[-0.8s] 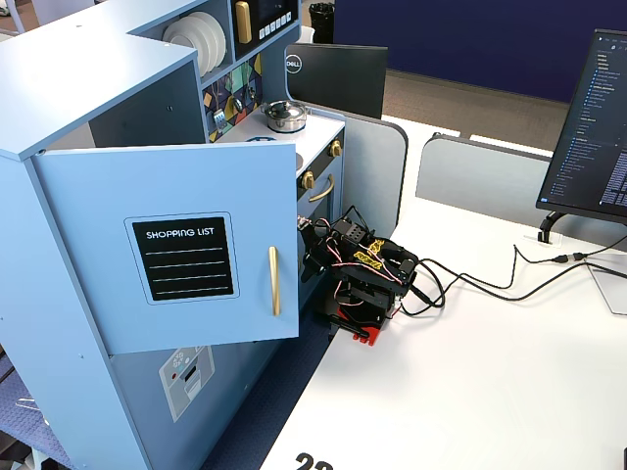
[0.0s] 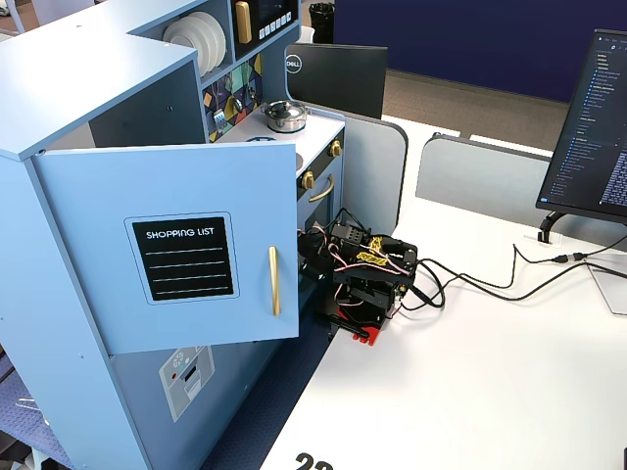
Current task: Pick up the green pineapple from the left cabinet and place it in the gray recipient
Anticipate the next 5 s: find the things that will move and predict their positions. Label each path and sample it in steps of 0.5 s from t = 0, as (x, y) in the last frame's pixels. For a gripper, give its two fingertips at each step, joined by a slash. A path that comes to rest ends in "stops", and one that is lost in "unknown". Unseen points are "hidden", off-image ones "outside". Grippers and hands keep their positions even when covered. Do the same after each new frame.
green toy pineapple: hidden hidden hidden hidden hidden hidden hidden (274, 120) (250, 132) (226, 143) hidden
black robot gripper: (284, 280)/(286, 273) (259, 244)/(263, 234) (232, 249)/(238, 229) (214, 255)/(220, 234) (204, 255)/(209, 240) (224, 249)/(228, 236) (250, 213)/(255, 200) (263, 153)/(272, 142) (243, 139)/(253, 130) (222, 157)/(232, 146) (240, 184)/(251, 169)

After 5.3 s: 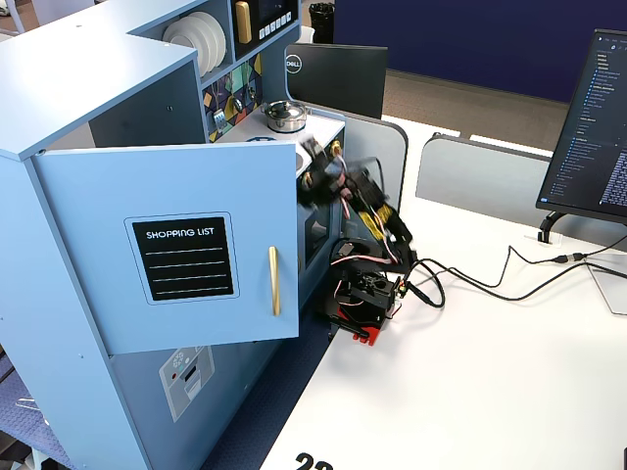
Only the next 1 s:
black robot gripper: (268, 209)/(275, 197) (281, 277)/(283, 269) (298, 284)/(300, 278)

